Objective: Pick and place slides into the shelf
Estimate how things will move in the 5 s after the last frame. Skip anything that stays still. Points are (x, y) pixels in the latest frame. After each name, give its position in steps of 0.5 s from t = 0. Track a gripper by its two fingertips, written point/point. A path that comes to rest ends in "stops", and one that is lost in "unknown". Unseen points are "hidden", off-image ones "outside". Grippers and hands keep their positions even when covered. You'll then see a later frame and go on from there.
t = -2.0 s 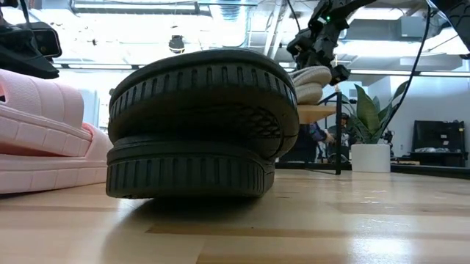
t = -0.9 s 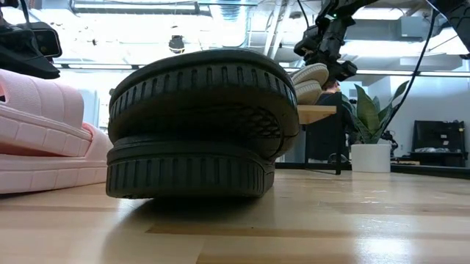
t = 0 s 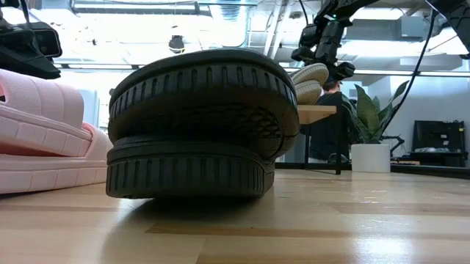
robot's left gripper: (57, 74)/(57, 74) (57, 74)/(57, 74) (57, 74)/(57, 74) (57, 74)/(57, 74) (57, 74)/(57, 74) (57, 74)/(57, 74) (59, 74)/(59, 74) (72, 75)/(72, 75) (80, 76)/(80, 76) (82, 76)/(82, 76) (89, 76)/(89, 76)
robot's right gripper: (314, 91)/(314, 91) (308, 90)/(308, 90) (298, 97)/(298, 97) (299, 93)/(299, 93) (295, 92)/(295, 92) (294, 87)/(294, 87) (291, 74)/(291, 74) outside outside outside outside

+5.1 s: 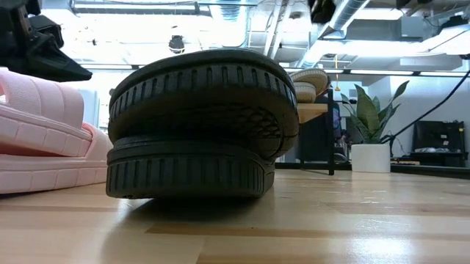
stacked pair of black slides: (202, 123) (202, 123) (202, 123) (202, 123) (202, 123) (202, 123) (202, 123) (202, 123) (194, 124) (150, 126) (97, 134)
robot's left gripper: (91, 76)/(91, 76) (89, 76)/(89, 76) (88, 76)/(88, 76) (87, 76)/(87, 76) (87, 76)/(87, 76) (86, 76)/(86, 76) (84, 76)/(84, 76) (77, 76)/(77, 76) stops
robot's right gripper: outside outside outside outside (313, 25)/(306, 40) (319, 8)/(309, 26) (311, 38)/(302, 72) (282, 50)/(288, 86) (283, 70)/(300, 103) (231, 100)/(253, 140) (203, 146)/(224, 178)

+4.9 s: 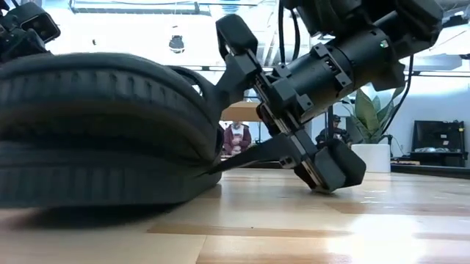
stacked pair of black slides: (99, 132) (90, 140) (135, 152) (176, 101) (217, 51) (258, 0) (269, 1) (276, 1) (258, 21) (254, 47) (252, 64)
robot's right gripper: (199, 138)/(222, 176) (210, 154)/(218, 167) (225, 125)/(232, 135) (247, 63)/(252, 71) (275, 22)/(279, 29) outside outside (290, 6)/(291, 10) (269, 23)/(271, 27) (262, 48)/(264, 51) (262, 61)/(264, 64)

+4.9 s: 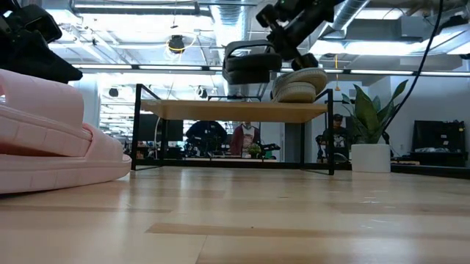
stacked pair of black slides: (251, 64) (253, 67) (251, 64) (253, 70) (255, 77) (256, 84) (258, 85) stops
stacked pair of white slides: (299, 87) (299, 87) (299, 87) (301, 87) (304, 88) (306, 88) stops
wooden shelf with black metal frame: (234, 128) (234, 128) (234, 128) (236, 128) (237, 128) (239, 128) (242, 128) stops
robot's right gripper: (262, 61)/(264, 64) (264, 64)/(266, 66) (262, 62)/(264, 64) (260, 67)/(262, 70) (258, 80)/(260, 82) (271, 86)/(274, 88) (272, 88)/(277, 92) (268, 77)/(274, 81) (272, 76)/(278, 81) (275, 77)/(281, 82) (278, 76)/(283, 82)

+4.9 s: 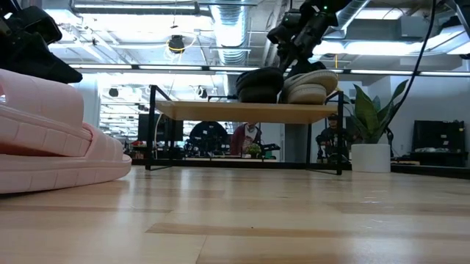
robot's right gripper: (278, 78)/(283, 82) (282, 75)/(287, 80) (286, 76)/(290, 81) (280, 76)/(284, 81) (273, 47)/(277, 52) outside outside outside outside (294, 19)/(293, 25) (301, 42)/(301, 48)

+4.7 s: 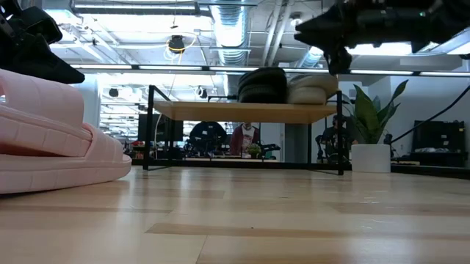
robot's left gripper: (83, 78)/(83, 78) (83, 78)/(83, 78) (75, 78)/(75, 78) (49, 76)/(49, 76) (72, 64)/(72, 64) (82, 72)/(82, 72) (93, 75)/(93, 69) (86, 72)/(86, 53) (19, 49)/(22, 23) (1, 93)/(10, 72) (4, 119)/(15, 100)
robot's right gripper: (297, 30)/(296, 36) (301, 45)/(300, 51) (301, 49)/(301, 55) (302, 50)/(301, 56) (302, 52)/(302, 58) (302, 53)/(302, 59) (303, 57)/(303, 63) (304, 59)/(303, 65) (304, 59)/(303, 65) (304, 60)/(303, 65) (305, 63)/(304, 69)

